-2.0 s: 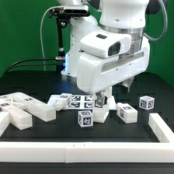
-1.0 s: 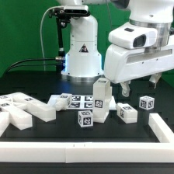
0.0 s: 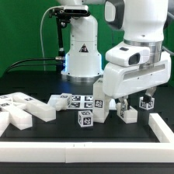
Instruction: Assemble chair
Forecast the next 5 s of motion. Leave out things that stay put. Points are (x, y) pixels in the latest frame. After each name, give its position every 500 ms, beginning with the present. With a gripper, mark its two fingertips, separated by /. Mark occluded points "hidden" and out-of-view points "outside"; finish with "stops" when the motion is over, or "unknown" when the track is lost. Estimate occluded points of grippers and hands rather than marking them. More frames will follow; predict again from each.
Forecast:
white chair seat: (102, 100) (102, 100) (102, 100) (101, 98) (101, 98) (101, 98) (101, 98) stops
white chair leg: (127, 113) (127, 113) (128, 112) (132, 107) (137, 106) (144, 107) (140, 107) (132, 108) stops
gripper: (127, 110)/(145, 103) (126, 116)/(144, 109) (131, 114)/(139, 111) (135, 107)/(144, 105) (137, 107)/(146, 105) (148, 108)/(157, 106) (131, 111)/(146, 107) (125, 99)/(146, 94) (123, 99)/(145, 94) (117, 89)/(139, 85) (109, 88)/(130, 84)

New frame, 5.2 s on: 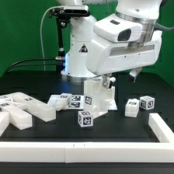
white chair seat: (99, 98) (99, 98) (99, 98) (99, 98) (99, 98) (99, 98) (99, 98) (99, 98) (100, 98) (107, 92) (115, 86)
gripper: (109, 87)/(128, 83) (102, 93)/(116, 86) (97, 98)/(108, 89) (96, 97)/(113, 89) (94, 96)/(114, 89) (96, 96)/(116, 87) (92, 98)/(112, 91) (86, 100)/(106, 95) (86, 105)/(101, 99) (93, 102)/(96, 101) (103, 89)/(104, 89)

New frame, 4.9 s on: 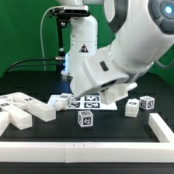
white chair seat: (115, 86) (119, 88) (126, 94) (133, 100) (124, 109) (114, 121) (120, 125) (133, 127) (140, 128) (138, 130) (138, 133)
gripper: (101, 90)/(102, 89) (102, 92)/(103, 92) (101, 90)/(101, 90) (123, 109)/(123, 109) (118, 116)/(118, 116) (112, 126)/(112, 126) (130, 138)/(130, 138) (133, 139)/(133, 139) (147, 139)/(146, 138) (145, 143)/(143, 138) (133, 127)/(135, 115)

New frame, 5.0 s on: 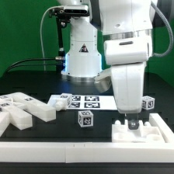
white chair leg: (132, 108) (132, 108) (132, 108) (132, 108) (132, 108) (132, 108) (132, 108) (132, 108) (132, 108) (133, 106) (135, 97)
gripper: (133, 127)/(135, 115) (116, 125)/(129, 115) (97, 110)/(122, 103) (111, 100)/(141, 98) (113, 100)/(141, 99) (117, 94)/(143, 95) (120, 98)/(146, 98) (120, 101)/(145, 101) (121, 104)/(146, 106) (128, 105)/(138, 105) (133, 86)/(144, 85)

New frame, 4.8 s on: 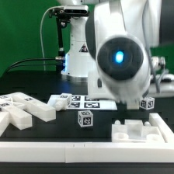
white chair leg: (133, 101) (139, 91) (154, 81) (150, 88) (148, 99) (154, 104) (160, 111) (158, 119) (160, 124) stops
gripper: (128, 96)/(139, 96) (134, 88)/(145, 87) (145, 75)/(159, 73) (138, 84)/(152, 82) (139, 91)/(153, 89) (143, 93)/(156, 91) (150, 102)/(163, 100) (147, 111)/(160, 109) (150, 114)/(164, 112) (145, 115)/(169, 112) (150, 111)/outside

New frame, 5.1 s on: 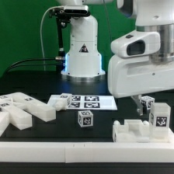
gripper: (145, 114)/outside (152, 113)/(166, 111) (153, 114)/(168, 115) (156, 113)/(167, 116) (145, 113)/outside (145, 117)/outside (153, 115)/(169, 113) (155, 114)/(169, 115) (154, 114)/(166, 116) (143, 113)/outside (151, 118)/outside

